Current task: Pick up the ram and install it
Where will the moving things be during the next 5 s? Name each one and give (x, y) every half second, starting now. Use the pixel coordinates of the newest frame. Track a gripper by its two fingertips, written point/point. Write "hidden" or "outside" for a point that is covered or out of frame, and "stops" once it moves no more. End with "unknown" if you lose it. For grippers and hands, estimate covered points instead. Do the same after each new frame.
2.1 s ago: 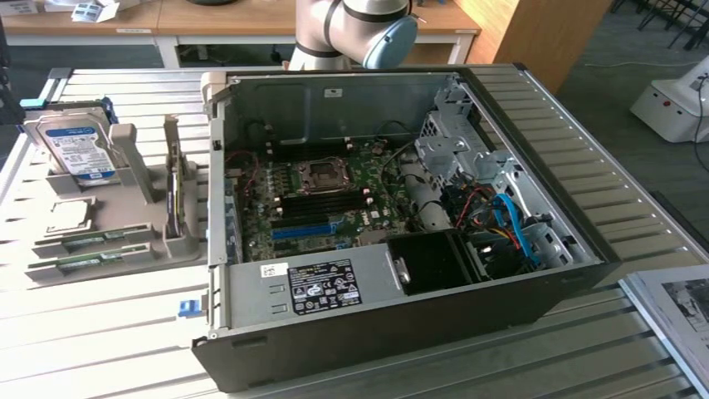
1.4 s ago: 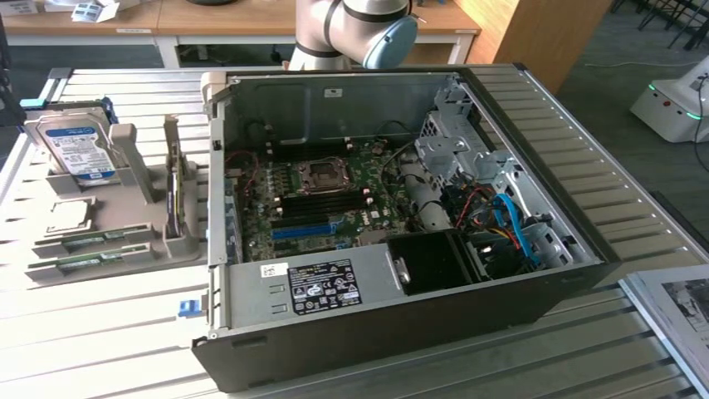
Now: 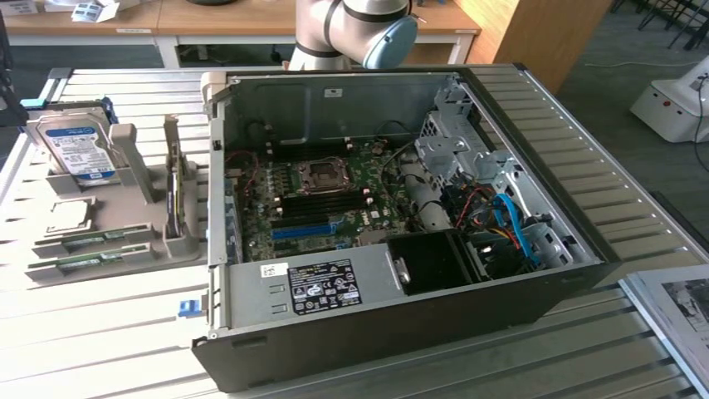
black two-finger gripper: (16, 124)/(1, 135) (16, 125)/(2, 136) (17, 126)/(3, 137) (18, 127)/(3, 139) (18, 128)/(3, 139) (18, 129)/(4, 140) (19, 130)/(4, 141) (19, 131)/(5, 142) (20, 132)/(5, 143) (21, 133)/(7, 144) (23, 136)/(9, 147)

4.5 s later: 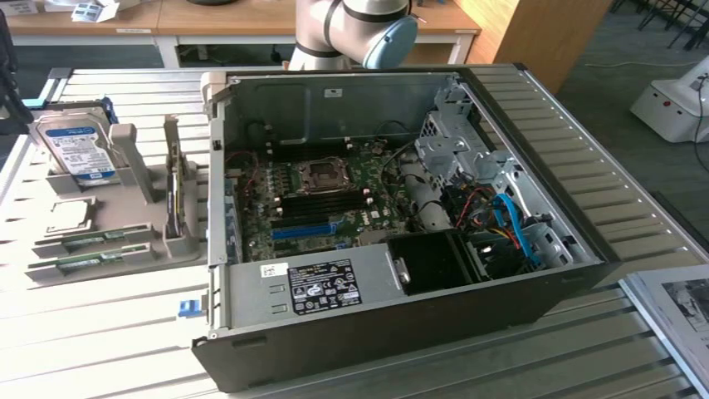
black two-finger gripper: (21, 133)/(7, 144) (23, 136)/(9, 147) (25, 140)/(12, 151) (27, 145)/(14, 155) (29, 150)/(17, 159) (32, 154)/(20, 163) (34, 158)/(23, 167) (37, 163)/(27, 172) (40, 168)/(30, 176) (43, 172)/(33, 180) (46, 175)/(37, 184)

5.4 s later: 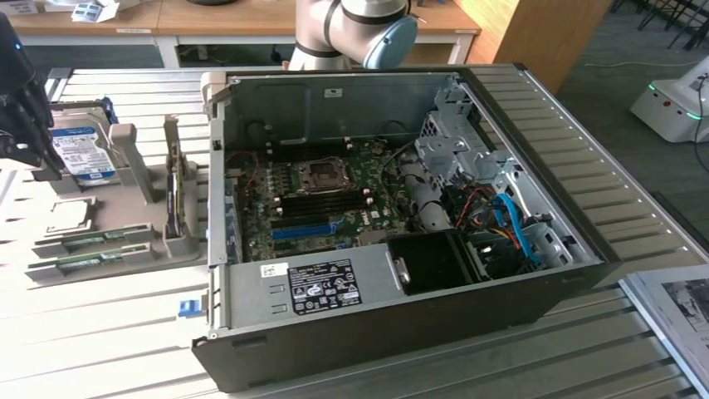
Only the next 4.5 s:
black two-finger gripper: (49, 178)/(40, 187) (52, 183)/(43, 191) (54, 186)/(47, 194) (57, 190)/(50, 197) (59, 193)/(52, 201) (62, 196)/(55, 204) (65, 199)/(58, 207) (67, 202)/(61, 210) (68, 205)/(63, 213) (70, 208)/(65, 216)

